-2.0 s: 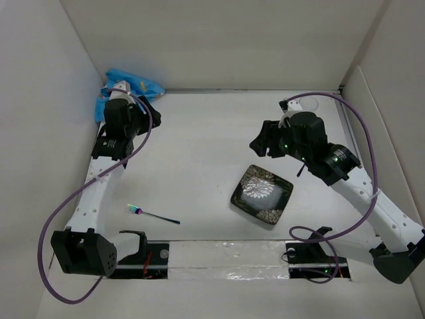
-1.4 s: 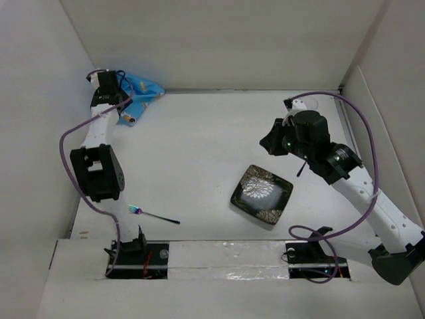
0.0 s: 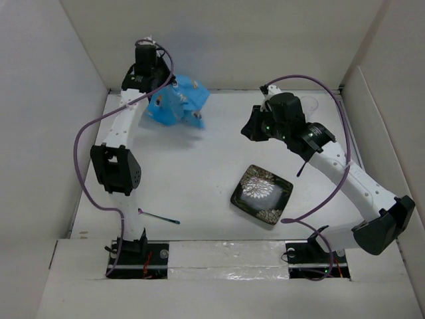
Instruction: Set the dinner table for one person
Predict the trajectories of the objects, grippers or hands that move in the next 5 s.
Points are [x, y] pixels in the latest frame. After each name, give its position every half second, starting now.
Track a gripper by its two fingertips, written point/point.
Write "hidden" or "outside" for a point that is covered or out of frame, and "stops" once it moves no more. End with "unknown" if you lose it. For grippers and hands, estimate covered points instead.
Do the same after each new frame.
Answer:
blue patterned placemat: [178, 101] [183, 108] [187, 129] [186, 133] [186, 133] [185, 133] [184, 129] [184, 100] [201, 104] [207, 128] [207, 128]
robot's left gripper: [172, 77]/[173, 76] [180, 62]/[182, 61] [231, 117]/[242, 116] [139, 121]/[141, 120] [144, 162]/[149, 150] [149, 155]/[151, 145] [149, 143]/[149, 141] [136, 81]/[136, 79] [144, 114]/[145, 112] [130, 153]/[139, 141] [134, 156]/[144, 146]
robot's right gripper: [241, 131]/[241, 131] [234, 128]/[248, 127] [231, 148]/[231, 148] [216, 157]/[216, 157] [210, 157]/[215, 156] [187, 142]/[200, 141] [193, 134]/[193, 134] [211, 67]/[211, 67] [226, 116]/[232, 115] [254, 153]/[255, 153] [261, 152]/[272, 157]

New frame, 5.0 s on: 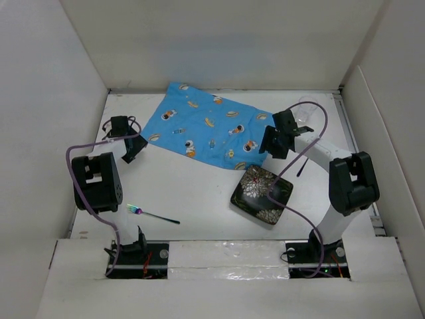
blue patterned placemat: [207, 128] [207, 128] [211, 120] [213, 120] [213, 120] [213, 120] [213, 120] [220, 126] stops
robot's left gripper: [134, 157]/[144, 147] [139, 145]/[142, 142] [143, 145]/[144, 144] [142, 163]/[151, 154] [143, 150]/[151, 143] [150, 146]/[151, 145] [149, 148]/[150, 147] [144, 161]/[148, 158] [152, 149]/[161, 144] [155, 148]/[156, 147] [150, 166]/[152, 166]
robot's right gripper: [261, 152]/[272, 156] [260, 153]/[261, 154] [269, 123]/[270, 123] [275, 135]/[275, 135] [271, 146]/[279, 150] [272, 147]/[277, 150] [275, 149]/[275, 149] [284, 158]/[284, 158] stops

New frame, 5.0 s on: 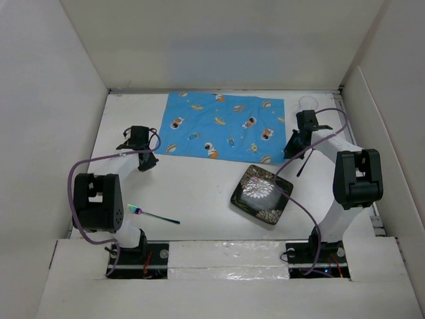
blue patterned placemat: [222, 128] [224, 128] [224, 128] [223, 130] [217, 144] [217, 147] [217, 147] [217, 147] [217, 147] [221, 146] [222, 146]
black floral square plate: [262, 194] [262, 194] [262, 194] [262, 194] [262, 194] [262, 194] [262, 194] [261, 194] [260, 193] [272, 189] [244, 153]
robot's left gripper: [150, 166]/[152, 166] [152, 157]/[164, 150] [157, 149]/[162, 147] [160, 148]/[161, 148] [155, 176]/[156, 175] [150, 177]/[158, 174] [151, 144]/[159, 141] [168, 141]/[171, 140] [171, 140]/[174, 139] [171, 141]/[175, 139] [166, 145]/[173, 143]
robot's right gripper: [286, 157]/[286, 157] [286, 159]/[286, 159] [284, 156]/[284, 156] [282, 158]/[282, 158] [286, 165]/[286, 165] [287, 171]/[287, 171] [288, 162]/[300, 170] [282, 193]/[292, 205] [273, 199]/[278, 208] [279, 203]/[279, 203] [267, 164]/[267, 164]

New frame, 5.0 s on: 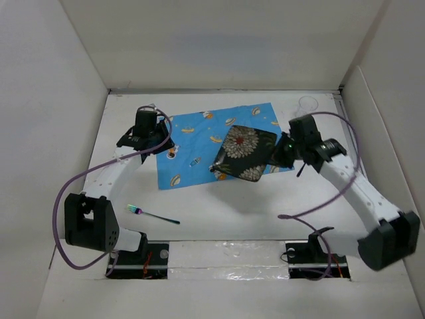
blue patterned placemat: [222, 146] [222, 146] [222, 146] [222, 146] [222, 146] [221, 146] [213, 149] stops
black floral square plate: [244, 153] [220, 142] [216, 142] [216, 144] [216, 144] [216, 144] [208, 147] stops
clear drinking glass: [306, 110] [306, 110] [306, 110] [306, 110] [306, 110] [306, 110] [306, 110] [306, 110] [299, 109] [276, 100] [262, 113]
robot's left gripper: [166, 146]/[173, 143] [163, 156]/[169, 153] [160, 166]/[168, 162] [154, 182]/[164, 176] [158, 184]/[161, 182] [154, 181]/[155, 180] [140, 176]/[154, 169] [147, 128]/[149, 127] [161, 125]/[168, 123] [195, 109]/[204, 109] [188, 127]/[197, 127]
robot's right gripper: [264, 161]/[264, 161] [237, 141]/[237, 141] [233, 142]/[233, 142] [238, 134]/[249, 137] [278, 155]/[288, 162] [282, 158]/[291, 166] [296, 126]/[296, 126] [318, 104]/[326, 112] [317, 112]/[317, 112] [283, 99]/[283, 99] [274, 110]/[274, 110]

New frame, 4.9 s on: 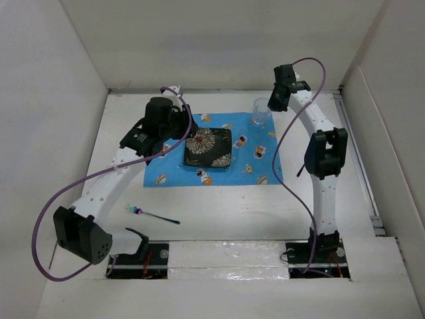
purple spoon: [309, 157] [309, 157] [309, 157] [309, 157] [309, 157] [309, 156] [309, 149] [265, 150] [248, 153] [248, 155] [248, 156]
robot's left gripper: [189, 127]/[197, 127] [187, 129]/[196, 128] [192, 128]/[195, 128] [195, 130]/[198, 130] [195, 135]/[198, 135] [190, 135]/[197, 135] [186, 138]/[194, 139] [163, 145]/[171, 142] [148, 176]/[155, 170] [145, 168]/[152, 161] [138, 106]/[141, 104]
robot's right gripper: [273, 109]/[273, 109] [275, 113]/[275, 113] [274, 104]/[277, 106] [311, 146]/[314, 149] [309, 157]/[313, 160] [312, 153]/[312, 153] [313, 145]/[313, 145] [253, 144]/[253, 144] [247, 151]/[247, 151] [245, 146]/[247, 146] [166, 200]/[170, 196]

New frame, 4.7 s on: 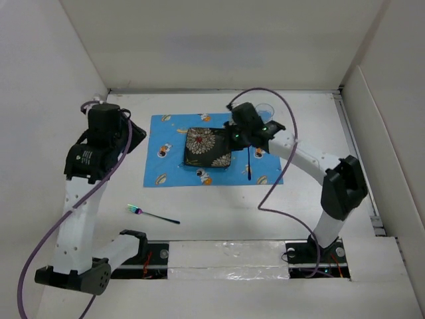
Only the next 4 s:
iridescent fork: [153, 214] [153, 214] [154, 215] [158, 203] [166, 171] [171, 153] [173, 156] stops
robot's left gripper: [139, 136]/[144, 131] [135, 108]/[143, 102] [139, 116]/[148, 112] [135, 115]/[144, 111] [146, 144]/[157, 139] [148, 146]/[159, 141] [148, 145]/[159, 140] [145, 140]/[157, 134] [145, 114]/[162, 106]
robot's right gripper: [221, 149]/[221, 149] [155, 214]/[161, 208] [147, 212]/[149, 210] [150, 211]/[150, 211] [169, 137]/[169, 137] [172, 146]/[172, 146] [173, 151]/[174, 151] [169, 147]/[177, 149] [224, 100]/[243, 104]

